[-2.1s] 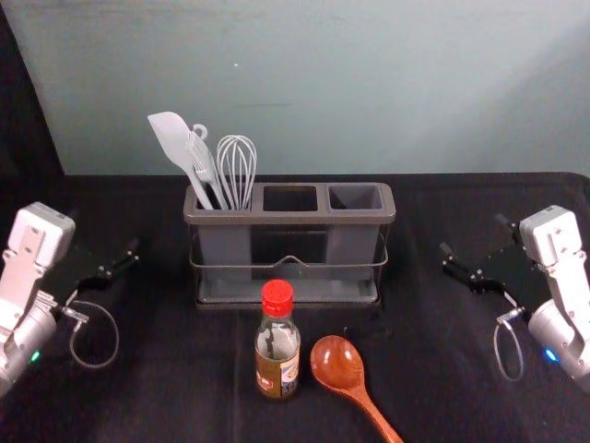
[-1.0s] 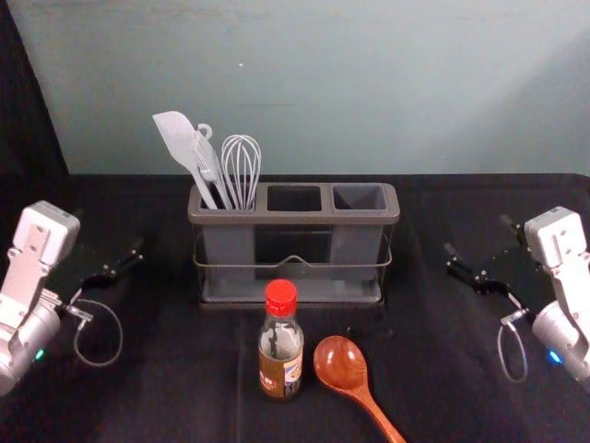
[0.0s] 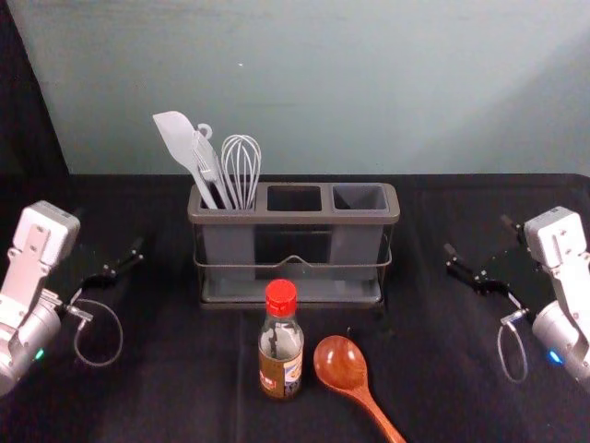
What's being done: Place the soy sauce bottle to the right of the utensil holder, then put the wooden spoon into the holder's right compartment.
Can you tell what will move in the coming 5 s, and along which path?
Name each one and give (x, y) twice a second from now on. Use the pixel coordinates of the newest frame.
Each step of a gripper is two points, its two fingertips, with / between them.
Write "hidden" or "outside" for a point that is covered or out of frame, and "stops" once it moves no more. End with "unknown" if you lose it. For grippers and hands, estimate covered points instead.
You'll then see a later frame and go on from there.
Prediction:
robot's right gripper: (448, 248)/(500, 220) (449, 246)/(502, 217) (463, 267)/(512, 234) (416, 329)/(448, 273) (337, 388)/(355, 314) (297, 361)/(316, 296) (273, 339)/(295, 280) (255, 324)/(277, 264) (253, 320)/(276, 262) (253, 319)/(276, 261) (255, 309)/(270, 270)

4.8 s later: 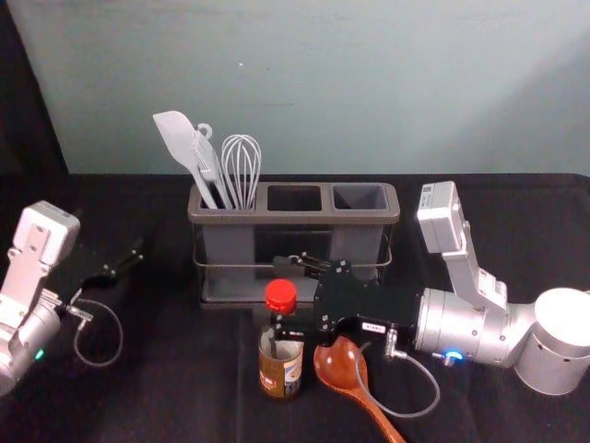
soy sauce bottle with red cap: (280, 343) (283, 342) (319, 340) (412, 329) (464, 291) (440, 258) (431, 243) (429, 236) (424, 236) (424, 239) (424, 242)
robot's right gripper: (253, 314)/(273, 265) (259, 301)/(268, 277) (272, 304)/(281, 278) (405, 293)/(418, 270) (458, 246)/(475, 228) (434, 213)/(450, 199) (426, 198)/(442, 185) (424, 189)/(439, 176) (417, 192)/(432, 178) (415, 197)/(430, 183) (412, 198)/(433, 179)

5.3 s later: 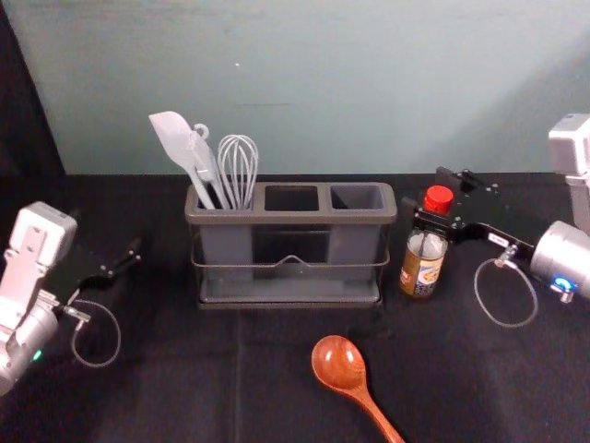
robot's right gripper: (407, 203)/(439, 175) (408, 203)/(448, 168) (415, 186)/(458, 144) (379, 225)/(417, 167) (334, 304)/(365, 240) (325, 358)/(362, 309) (331, 381)/(372, 341) (326, 385)/(367, 347) (318, 383)/(360, 345) (318, 387)/(358, 347) (320, 391)/(359, 350)

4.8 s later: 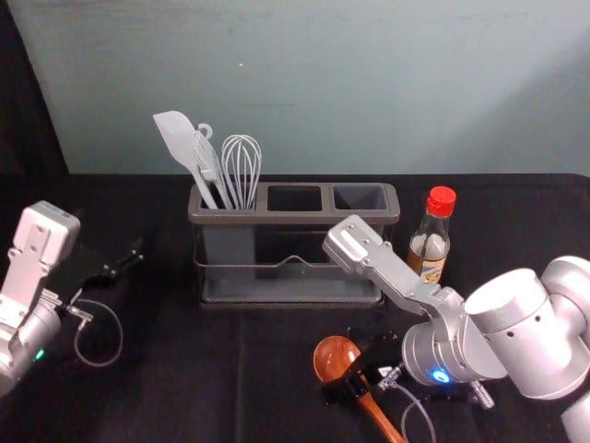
wooden spoon: (357, 389) (357, 389) (357, 389) (358, 379) (360, 370) (364, 348) (364, 292) (357, 215) (343, 126) (331, 93) (334, 91)
robot's right gripper: (319, 391)/(359, 350) (320, 390)/(359, 348) (320, 391)/(359, 348) (322, 387)/(355, 352) (322, 378)/(355, 340) (322, 336)/(357, 296) (322, 277)/(363, 233) (318, 193)/(365, 147) (309, 105)/(357, 61) (299, 70)/(344, 30) (303, 66)/(347, 30)

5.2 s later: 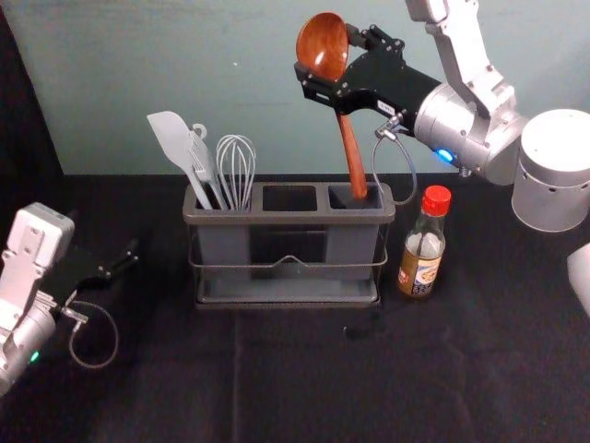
wooden spoon: (335, 90) (339, 110) (353, 127) (367, 145) (369, 170) (365, 177) (359, 184) (356, 191) (347, 193) stops
robot's right gripper: (304, 68)/(348, 32) (309, 91)/(351, 54) (326, 100)/(370, 61) (346, 125)/(389, 84) (349, 145)/(392, 109) (345, 152)/(387, 119) (339, 160)/(379, 128) (336, 169)/(375, 137) (334, 171)/(379, 134) (334, 172)/(381, 133) (369, 187)/(424, 149)

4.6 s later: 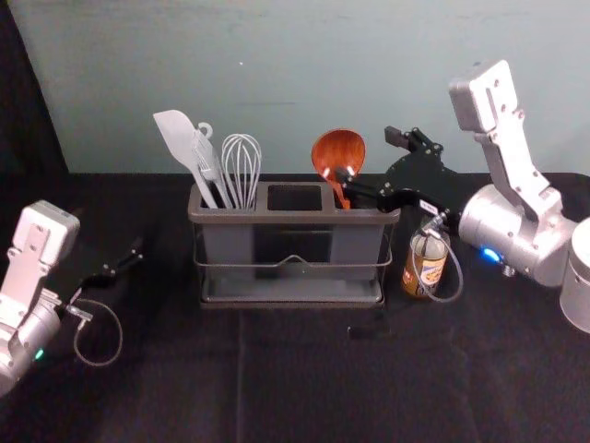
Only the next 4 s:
robot's right gripper: (338, 173)/(386, 134) (381, 197)/(437, 160) (417, 258)/(479, 229) (426, 280)/(487, 259) (414, 285)/(473, 261) stops

